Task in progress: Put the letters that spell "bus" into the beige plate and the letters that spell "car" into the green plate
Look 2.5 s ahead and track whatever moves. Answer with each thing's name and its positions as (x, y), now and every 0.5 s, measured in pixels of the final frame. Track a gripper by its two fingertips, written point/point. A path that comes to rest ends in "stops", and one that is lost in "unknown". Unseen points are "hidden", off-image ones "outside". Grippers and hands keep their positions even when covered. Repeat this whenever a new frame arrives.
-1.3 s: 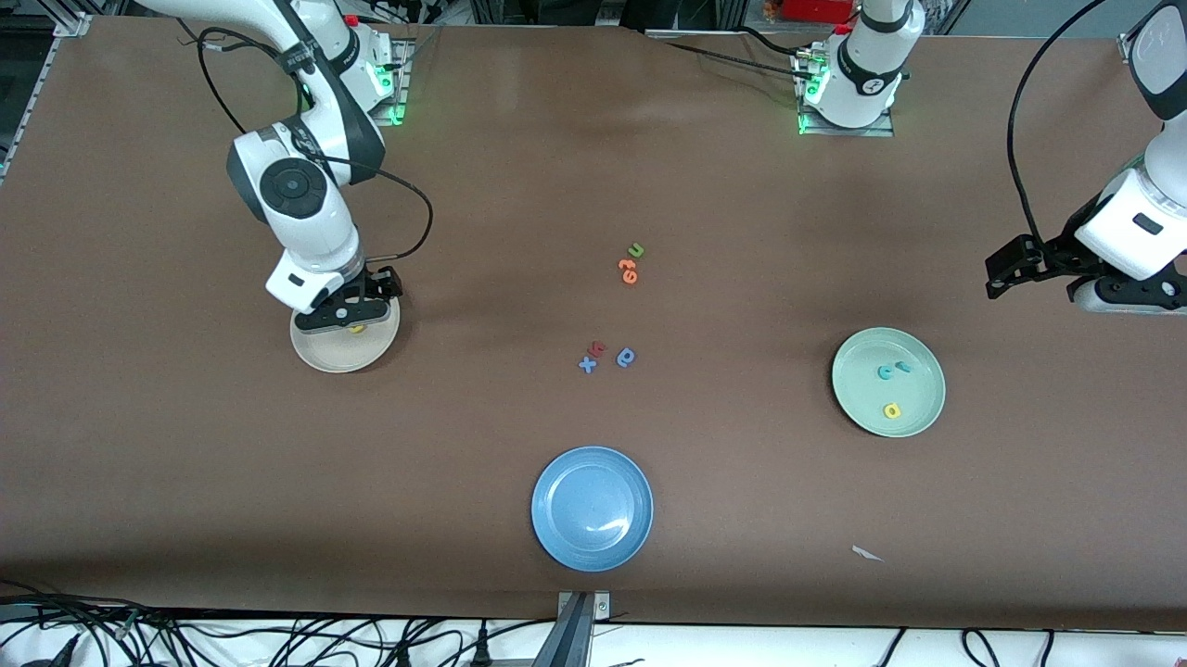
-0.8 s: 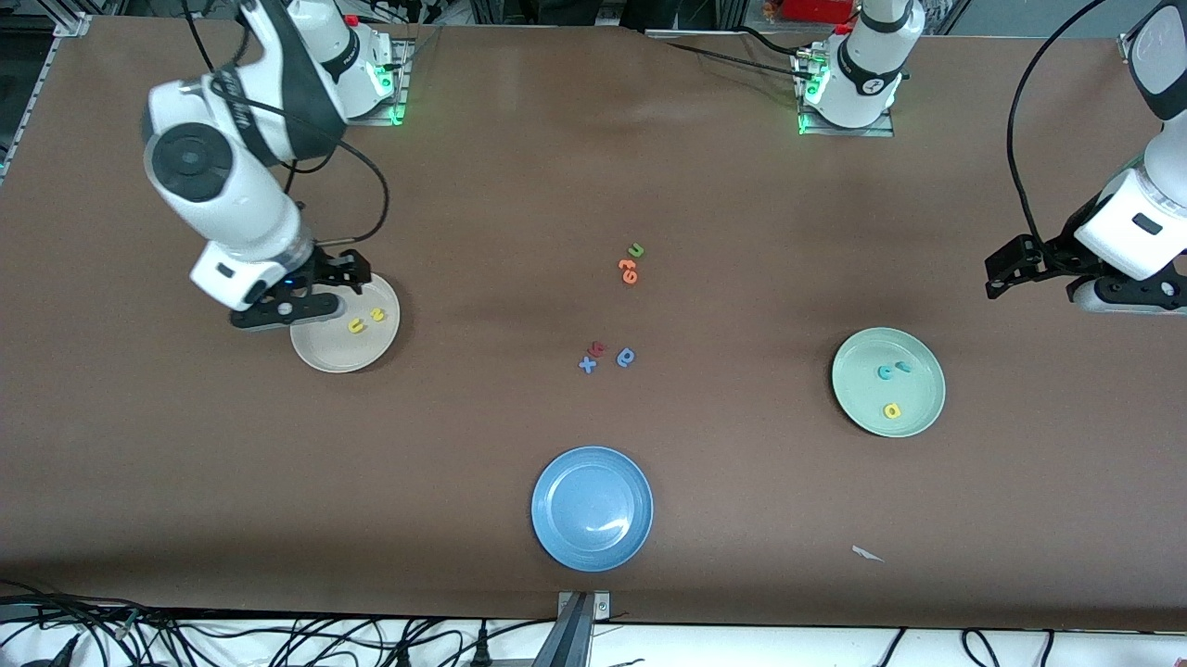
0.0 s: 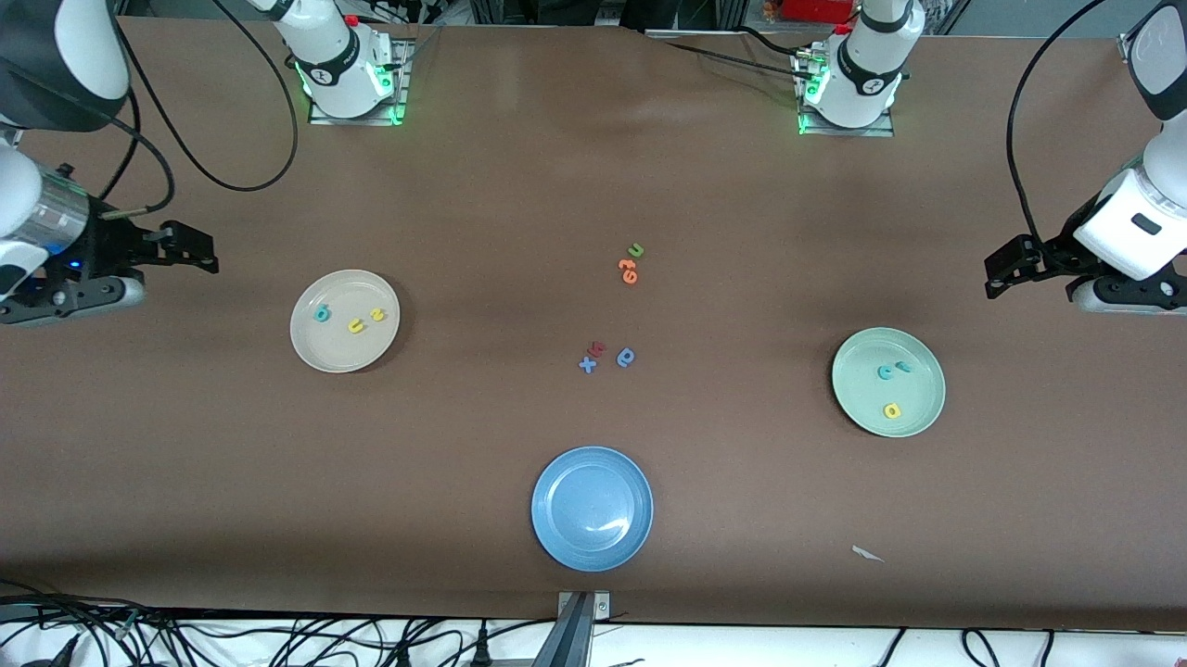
robot's right gripper: (146, 280)/(214, 267) (124, 270)/(193, 255) (125, 270)/(194, 255) (120, 269)/(189, 255) (109, 269)/(182, 255) (108, 269)/(180, 255)

